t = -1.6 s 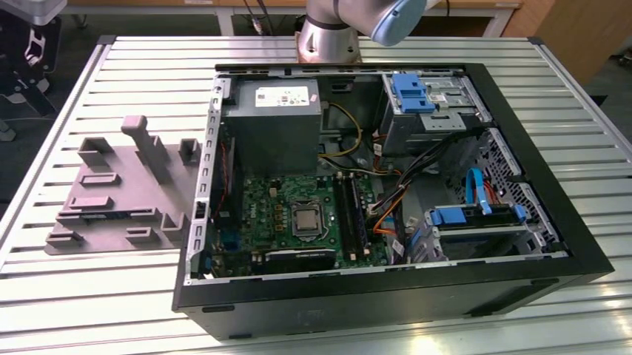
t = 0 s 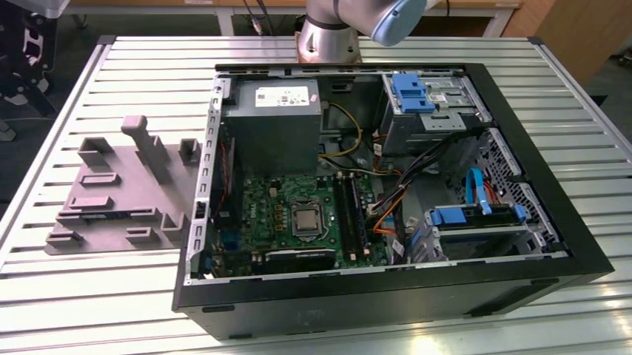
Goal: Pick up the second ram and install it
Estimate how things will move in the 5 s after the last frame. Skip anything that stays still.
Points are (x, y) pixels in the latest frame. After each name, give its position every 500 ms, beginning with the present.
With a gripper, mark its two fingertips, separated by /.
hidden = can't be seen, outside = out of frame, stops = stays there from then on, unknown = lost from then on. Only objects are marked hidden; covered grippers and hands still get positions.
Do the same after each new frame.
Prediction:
gripper: (51, 120)/(51, 120) (52, 121)/(51, 121) (52, 123)/(51, 123) (53, 126)/(53, 127) (55, 130)/(55, 130) (57, 133)/(56, 133) (58, 135)/(58, 136) (60, 138)/(59, 139) (60, 140)/(60, 140) (62, 136)/(58, 144) (64, 133)/(55, 150)

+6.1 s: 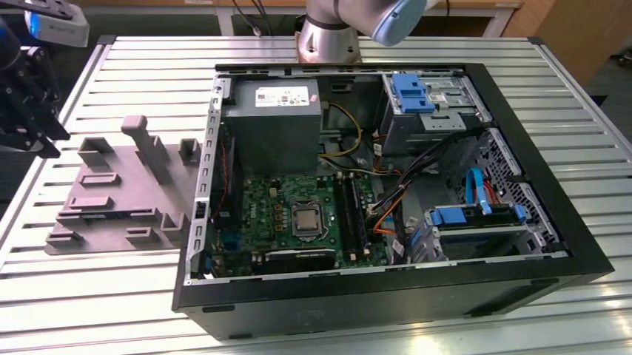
gripper: (65, 145)/(56, 162) (68, 150)/(60, 167) (71, 154)/(63, 171) (71, 154)/(63, 171) (71, 154)/(63, 171) (71, 156)/(63, 172) (74, 159)/(66, 175) (77, 163)/(70, 180) (81, 168)/(74, 184) stops

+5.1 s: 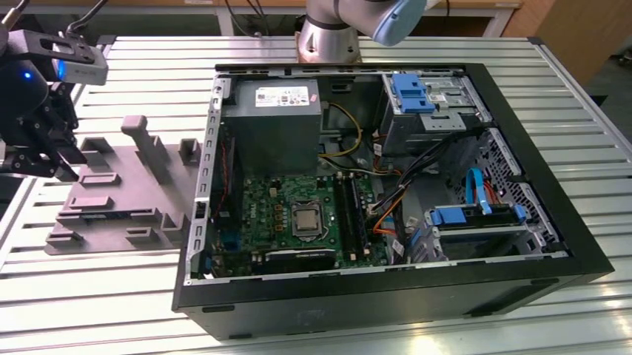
gripper: (81, 168)/(74, 185) (82, 169)/(75, 185) (84, 172)/(77, 188) (88, 176)/(81, 192) (89, 178)/(83, 194) (89, 178)/(83, 194) (90, 180)/(83, 196) (90, 183)/(83, 199) (91, 185)/(85, 201) (94, 189)/(88, 205) (96, 191)/(90, 207)

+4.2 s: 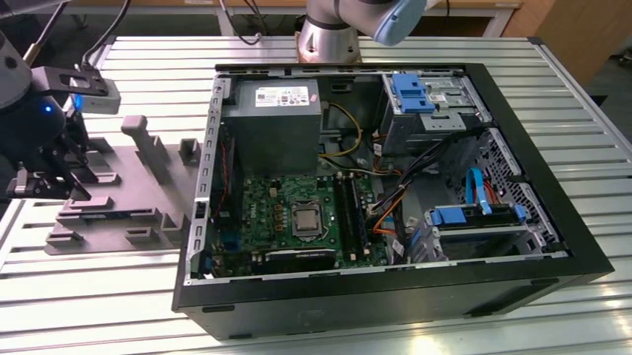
gripper: (92, 187)/(86, 203) (95, 190)/(89, 206) (96, 193)/(90, 209) (97, 196)/(92, 212) (99, 199)/(93, 215) (99, 199)/(94, 215) (99, 199)/(94, 215) (99, 200)/(94, 216) (100, 202)/(95, 218) (103, 205)/(98, 220) (105, 207)/(100, 222)

